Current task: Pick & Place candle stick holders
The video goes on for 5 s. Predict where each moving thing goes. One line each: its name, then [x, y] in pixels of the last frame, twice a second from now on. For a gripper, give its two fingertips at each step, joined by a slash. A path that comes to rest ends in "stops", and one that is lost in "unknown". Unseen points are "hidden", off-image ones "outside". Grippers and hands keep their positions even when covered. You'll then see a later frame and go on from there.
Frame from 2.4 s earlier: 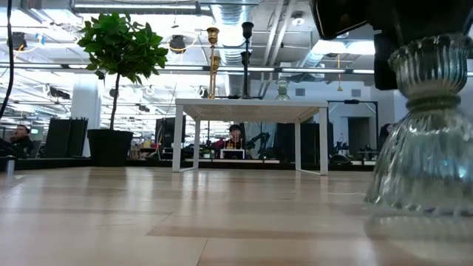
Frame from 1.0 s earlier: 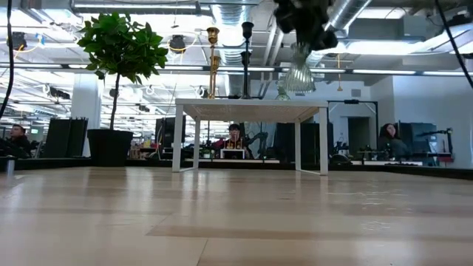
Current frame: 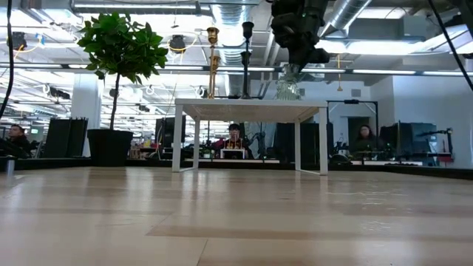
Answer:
robot's right gripper: [292, 77]/[293, 77] [290, 78]/[293, 80] [289, 77]/[294, 81] [285, 43]/[290, 47] outside outside outside outside outside outside outside

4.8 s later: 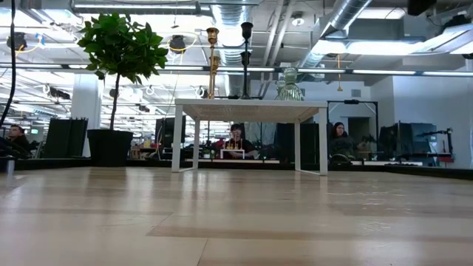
robot's right gripper: outside outside [405, 13]/[405, 13] [420, 34]/[420, 34] stops

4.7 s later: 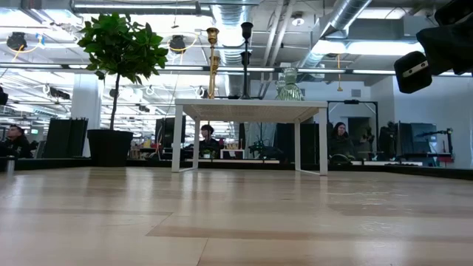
robot's left gripper: outside outside [130, 19]/[130, 19] [133, 47]/[133, 47] [126, 89]/[126, 89] [124, 110]/[124, 110] [121, 121]/[121, 121] [130, 79]/[129, 79] stops

